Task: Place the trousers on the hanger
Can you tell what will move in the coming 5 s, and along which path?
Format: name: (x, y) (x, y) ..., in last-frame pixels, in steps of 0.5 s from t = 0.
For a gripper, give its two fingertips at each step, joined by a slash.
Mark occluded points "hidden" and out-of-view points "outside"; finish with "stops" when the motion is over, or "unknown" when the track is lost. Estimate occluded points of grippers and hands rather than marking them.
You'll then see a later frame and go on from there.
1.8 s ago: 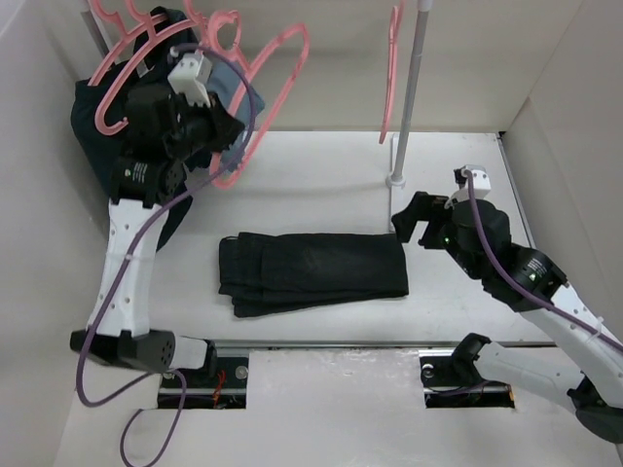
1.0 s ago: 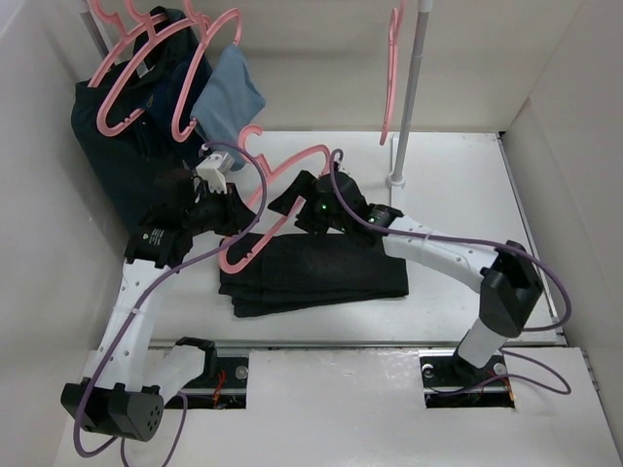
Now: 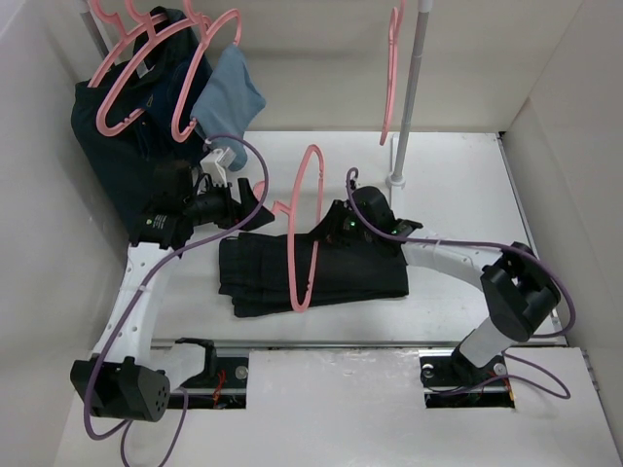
pink plastic hanger: (302, 225) (305, 234) (302, 245) (300, 253) (298, 252) (293, 252) (289, 251) (286, 249) stops
black folded trousers: (310, 271) (310, 271) (310, 271) (310, 271) (304, 271) (280, 270) (269, 270) (264, 270) (264, 269) (259, 273) (258, 275)
robot's left gripper: (252, 212)/(273, 215) (261, 215)/(272, 217) (263, 222)/(265, 222) (258, 233)/(260, 232) (257, 232)/(259, 231) (254, 230)/(257, 230) (253, 228)/(255, 227) (259, 224)/(261, 223) (263, 223)/(265, 223) (265, 218)/(268, 218) (272, 217)/(274, 217)
robot's right gripper: (308, 237)/(311, 238) (312, 245)/(315, 246) (323, 244)/(337, 247) (380, 244)/(410, 252) (394, 274)/(394, 274) (294, 243)/(294, 243) (287, 259)/(287, 259) (284, 259)/(298, 255) (310, 232)/(310, 232) (268, 240)/(268, 240) (281, 240)/(296, 239)

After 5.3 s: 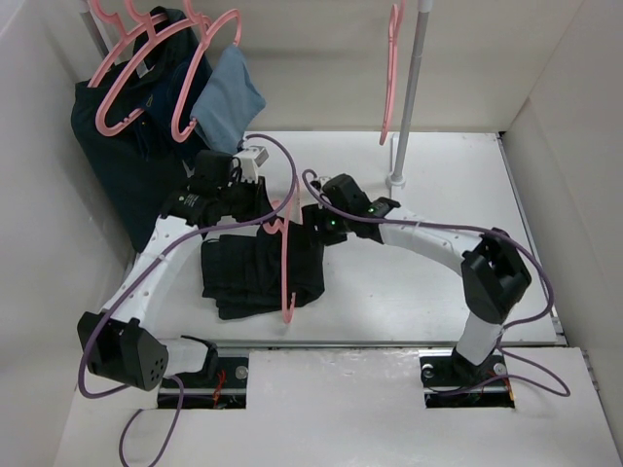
pink plastic hanger: (288, 244) (287, 244) (290, 244) (301, 241) (310, 241) (312, 245) (311, 251) (327, 249) (345, 241) (350, 238) (355, 237)
black folded trousers: (263, 270) (263, 270) (263, 270) (263, 270) (263, 270) (263, 269) (265, 267) (281, 269) (304, 262) (310, 260) (311, 258)
robot's left gripper: (274, 215)/(276, 215) (274, 213)/(276, 213) (275, 213)/(278, 213) (259, 200)/(289, 209) (261, 228)/(290, 237) (286, 224)/(288, 225) (278, 225)/(280, 226) (247, 253)/(249, 255) (236, 224)/(259, 248) (271, 262)/(284, 289) (277, 255)/(279, 258)
robot's right gripper: (300, 247)/(316, 243) (280, 264)/(293, 260) (275, 252)/(281, 251) (301, 244)/(303, 244) (316, 246)/(317, 246) (319, 250)/(319, 251) (316, 258)/(317, 258) (345, 257)/(346, 258) (356, 246)/(356, 246) (354, 245)/(354, 246) (364, 245)/(365, 245)

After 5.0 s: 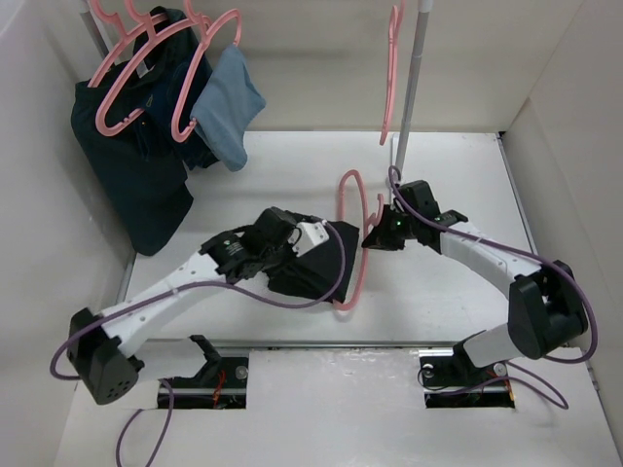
pink plastic hanger: (355, 237) (357, 236) (357, 236) (358, 234) (344, 226) (331, 222) (320, 217) (312, 210) (314, 211) (318, 210) (320, 206)
black folded trousers: (311, 258) (313, 257) (313, 257) (313, 258) (309, 262) (306, 263) (303, 263) (299, 260) (298, 261) (308, 252) (318, 238)
robot's left gripper: (277, 255)/(279, 258) (250, 292)/(253, 312) (278, 238)/(286, 260) (268, 234)/(282, 252) (292, 196)/(308, 236) (322, 248)/(332, 282) (316, 259)/(318, 263) (303, 250)/(306, 254) (294, 259)/(296, 263) (293, 263)/(295, 267) (293, 255)/(295, 258)
robot's right gripper: (364, 245)/(365, 245) (366, 242)/(367, 243) (366, 242)/(367, 243) (365, 243)/(366, 243) (341, 239)/(341, 239) (321, 236)/(322, 236) (319, 230)/(320, 230) (307, 220)/(325, 219) (328, 243)/(345, 217) (309, 244)/(313, 223) (319, 224)/(319, 223)

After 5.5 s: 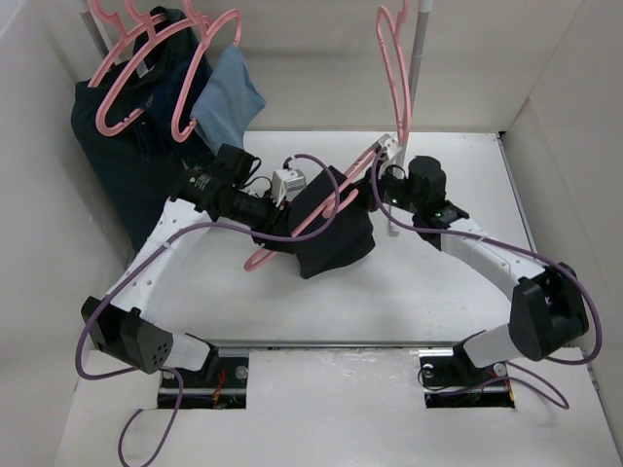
pink plastic hanger: (321, 202) (307, 198) (292, 193) (288, 188) (287, 184) (280, 186) (274, 187) (282, 183) (287, 174) (290, 133) (289, 91)
black folded trousers: (328, 224) (316, 226) (305, 229) (305, 224) (305, 220) (279, 209) (255, 196) (279, 194) (298, 188) (302, 153) (302, 112)
robot's left gripper: (295, 247)/(297, 250) (287, 243)/(288, 245) (272, 210)/(274, 212) (274, 200)/(276, 200) (277, 200)/(279, 202) (282, 206)/(285, 209) (287, 222)/(292, 225) (291, 224)/(295, 226) (291, 204)/(293, 204) (300, 157)/(300, 155) (300, 113)/(299, 111)
robot's right gripper: (344, 189)/(344, 188) (346, 186)/(361, 175) (343, 208)/(363, 191) (318, 209)/(340, 199) (286, 174)/(302, 182) (277, 172)/(277, 172) (278, 187)/(278, 187) (286, 188)/(286, 188) (279, 182)/(296, 185) (311, 212)/(328, 210) (315, 223)/(332, 219)

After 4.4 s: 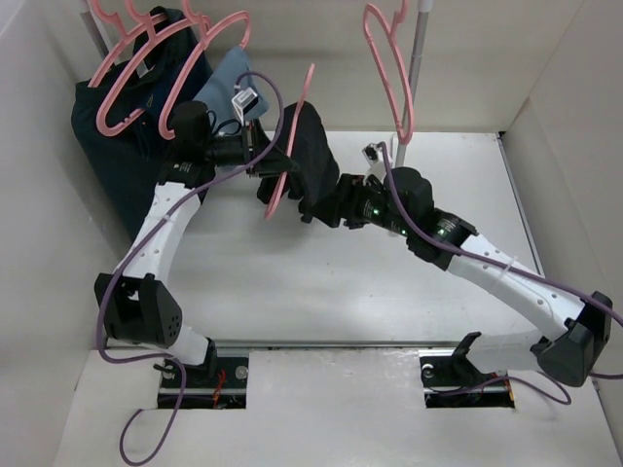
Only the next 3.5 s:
pink plastic hanger: (290, 141) (291, 96) (276, 65) (272, 61) (271, 70) (265, 66) (255, 70) (259, 69)
black folded trousers: (302, 161) (305, 118) (290, 85) (283, 84) (291, 101) (285, 101) (279, 123) (280, 111)
robot's left gripper: (298, 167)/(299, 166) (302, 123)/(301, 121) (287, 82)/(286, 80) (285, 85)/(285, 82) (270, 107)/(273, 103) (224, 122)/(255, 125) (191, 191)/(229, 208) (190, 243)/(225, 257)
robot's right gripper: (309, 209)/(326, 207) (315, 222)/(333, 219) (309, 230)/(326, 226) (303, 228)/(320, 224) (301, 230)/(318, 226) (308, 231)/(327, 224) (358, 234)/(387, 230) (387, 229)/(417, 233)

